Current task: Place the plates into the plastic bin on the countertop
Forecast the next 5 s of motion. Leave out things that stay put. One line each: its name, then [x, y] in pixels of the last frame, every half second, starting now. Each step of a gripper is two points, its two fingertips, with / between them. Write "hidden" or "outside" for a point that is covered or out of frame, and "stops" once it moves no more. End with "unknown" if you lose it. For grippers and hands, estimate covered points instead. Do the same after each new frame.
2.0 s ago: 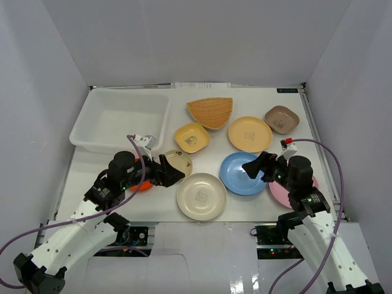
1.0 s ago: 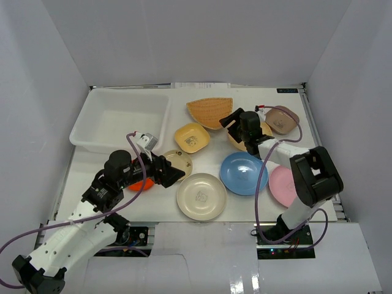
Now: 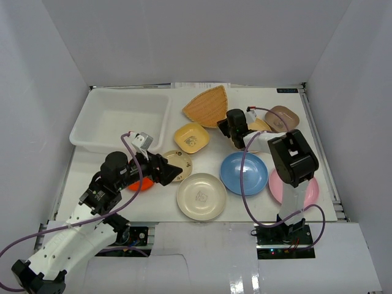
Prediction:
fan-shaped woven plate: [207, 107] [216, 71] [198, 118] [195, 131] [194, 128] [138, 109] [130, 116] [135, 122] [134, 127] stops
robot's left gripper: [168, 160]/[182, 169] [168, 143]/[184, 147] [164, 141]/[181, 142] [171, 142]/[173, 142] [175, 136]/[175, 136] [118, 119]/[118, 119] [117, 129]/[117, 129] [115, 133]/[121, 119] [110, 122]/[120, 108] [165, 143]/[179, 142] [173, 192]/[189, 192]
robot's right gripper: [219, 122]/[219, 123] [232, 94]/[233, 95] [223, 133]/[223, 133] [221, 143]/[221, 143] [217, 142]/[224, 144] [222, 150]/[230, 149] [222, 156]/[232, 154] [222, 157]/[232, 156] [227, 158]/[237, 158] [247, 159]/[254, 160] [260, 161]/[270, 164]

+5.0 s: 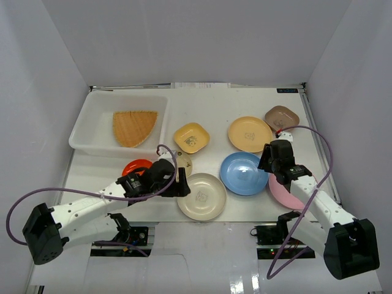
large cream plate: [202, 197] [201, 197] [200, 196] [199, 191] [180, 158] [145, 125] [133, 123] [132, 127] hidden [132, 127] [132, 127]
blue plate: [244, 173] [243, 173] [241, 172] [240, 163] [237, 154] [225, 154] [193, 139] [156, 121] [136, 123] [132, 125] [132, 125]
robot's left gripper: [173, 190]/[189, 190] [167, 195]/[182, 196] [174, 196]/[177, 196] [175, 191]/[175, 191] [145, 121]/[146, 121] [113, 123]/[114, 123] [110, 130]/[122, 120] [107, 100]/[123, 92] [139, 108]/[156, 109] [139, 109]/[155, 110] [198, 134]/[213, 136]
robot's right gripper: [260, 162]/[269, 164] [262, 166]/[270, 168] [259, 170]/[261, 170] [261, 165]/[261, 165] [272, 146]/[272, 146] [255, 149]/[255, 149] [213, 141]/[213, 141] [178, 112]/[178, 112] [154, 115]/[154, 115] [149, 115]/[158, 114] [248, 148]/[251, 149]

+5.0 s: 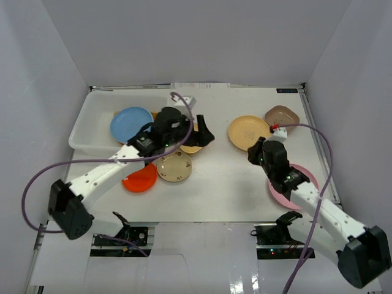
round yellow plate: [250, 133] [251, 134] [249, 133] [239, 125] [220, 103] [145, 112] [134, 129] [132, 125] stops
pink plate: [293, 186] [293, 186] [293, 186] [293, 186] [293, 186] [293, 186] [293, 186] [285, 182] [244, 155] [175, 103] [133, 115]
robot's left gripper: [198, 134]/[213, 136] [221, 143]/[236, 143] [221, 137]/[231, 136] [223, 135]/[223, 135] [194, 105]/[194, 104] [118, 128]/[118, 127] [113, 139]/[114, 139] [107, 133]/[121, 120] [130, 124]/[143, 116] [123, 91]/[139, 100] [111, 93]/[132, 95]
robot's right gripper: [248, 149]/[251, 149] [257, 171]/[262, 173] [253, 176]/[259, 178] [252, 174]/[263, 176] [261, 172]/[276, 177] [264, 173]/[277, 178] [263, 177]/[271, 181] [264, 177]/[265, 177] [235, 161]/[235, 161] [155, 116]/[155, 116] [120, 134]/[120, 134]

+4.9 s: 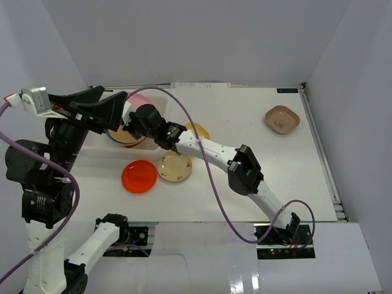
pink plate: [136, 110] [127, 127] stops
square yellow dish: [192, 138] [192, 138] [192, 138] [192, 138] [192, 138] [190, 138] [186, 125] [143, 105] [128, 124] [129, 131] [129, 130]
square brown dish: [282, 119] [282, 119] [282, 119] [282, 119] [282, 119] [282, 119] [281, 118] [281, 117] [281, 117] [279, 118] [239, 106]
orange plate: [139, 176] [135, 189] stops
robot's left gripper: [103, 84]/[125, 89] [114, 101]/[135, 101] [124, 128]/[143, 123] [170, 144]/[179, 143] [194, 146]/[207, 150] [194, 148]/[204, 152] [200, 137]/[200, 137] [155, 91]/[155, 91] [140, 129]/[140, 129] [131, 127]/[149, 125] [136, 105]/[155, 104]
robot's right gripper: [124, 127]/[124, 127] [114, 142]/[123, 124] [158, 132]/[160, 130] [245, 137]/[255, 139] [288, 140]/[300, 150] [293, 126]/[302, 137] [289, 136]/[290, 137] [285, 124]/[294, 135] [284, 122]/[294, 134] [288, 128]/[290, 130] [269, 111]/[269, 111]

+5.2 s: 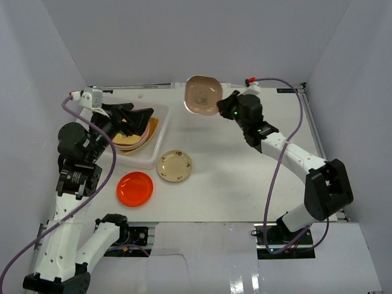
square brown dish: [203, 95] [131, 110] [129, 121] [128, 128] [128, 128] [128, 128] [128, 128] [128, 128] [128, 128] [128, 128] hidden
orange plate: [135, 189] [135, 189] [135, 189] [135, 189] [135, 189] [135, 189] [143, 187] [170, 160] [150, 132] [125, 123] [126, 127]
robot's left gripper: [133, 103]/[151, 108] [137, 109]/[155, 119] [137, 115]/[155, 125] [132, 116]/[152, 124] [130, 129]/[151, 135] [132, 134]/[152, 138] [131, 135]/[151, 139] [127, 135]/[148, 138] [115, 137]/[136, 135] [119, 149]/[138, 145] [135, 164]/[152, 163]
robot's right gripper: [219, 102]/[219, 102] [149, 114]/[149, 114] [143, 126]/[145, 126] [135, 130]/[149, 130] [156, 174]/[166, 171] [148, 190]/[154, 189] [163, 190]/[163, 190] [192, 167]/[192, 167] [166, 123]/[166, 123] [135, 120]/[143, 120] [182, 134]/[191, 133]

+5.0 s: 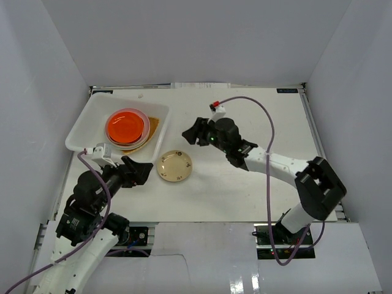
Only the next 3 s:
small beige patterned plate: [175, 166] [175, 166] [173, 159] [158, 124] [123, 118] [123, 125] [123, 129]
robot's left gripper: [135, 164]/[152, 163] [137, 154]/[155, 158] [130, 152]/[149, 155] [107, 158]/[126, 151] [102, 160]/[121, 151] [103, 159]/[122, 151] [121, 147]/[140, 145]
robot's right gripper: [182, 134]/[192, 134] [188, 169]/[195, 169] [196, 165]/[196, 165] [174, 120]/[174, 120] [135, 115]/[138, 115] [139, 113]/[153, 113] [211, 139]/[228, 134]

